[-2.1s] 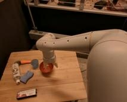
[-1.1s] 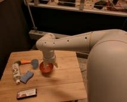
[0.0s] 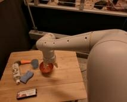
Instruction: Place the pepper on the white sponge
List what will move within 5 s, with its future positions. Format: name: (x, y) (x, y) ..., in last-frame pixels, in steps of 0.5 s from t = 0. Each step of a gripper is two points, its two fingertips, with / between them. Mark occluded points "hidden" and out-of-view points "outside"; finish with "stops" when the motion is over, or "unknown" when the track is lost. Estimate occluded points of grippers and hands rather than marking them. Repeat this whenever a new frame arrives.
robot's right gripper: (45, 67)/(57, 66) (45, 67)/(57, 66) (43, 63)/(55, 61) (38, 53)/(48, 47) (30, 48)/(37, 39) (22, 52)/(28, 43) (20, 56)/(26, 47) (21, 56)/(26, 48) (20, 60)/(23, 49) (21, 62)/(22, 51) (22, 59)/(22, 50)

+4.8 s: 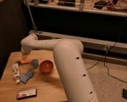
robot's right gripper: (22, 60)/(22, 50) (20, 61)/(20, 51) (19, 62)/(19, 53) (21, 63)/(21, 54) (21, 65)/(20, 57) (21, 64)/(21, 60) (23, 64)/(23, 60) (23, 67)/(23, 59) (24, 65)/(23, 60) (23, 63)/(23, 60) (21, 62)/(21, 59)

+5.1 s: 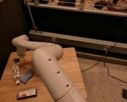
scoop with orange handle: (22, 60) (21, 63) (20, 66) (20, 69) (20, 72) (21, 74) (21, 75) (21, 75) (24, 74) (24, 74) (23, 74)
robot's right gripper: (21, 62)/(21, 58) (17, 62)/(17, 59) (16, 68)/(15, 64) (17, 71)/(16, 68) (17, 74)/(16, 71) (17, 76)/(16, 73) (18, 77)/(17, 74) (17, 78)/(16, 74) (21, 76)/(19, 73) (21, 76)/(20, 73) (20, 77)/(19, 73)

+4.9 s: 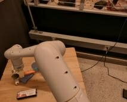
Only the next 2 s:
scoop with orange handle: (23, 74) (19, 74) (19, 75) (21, 76) (22, 77)
robot's right gripper: (20, 77)/(19, 73) (16, 77)/(15, 74) (16, 78)/(15, 74) (18, 78)/(17, 75) (19, 79)/(18, 76)

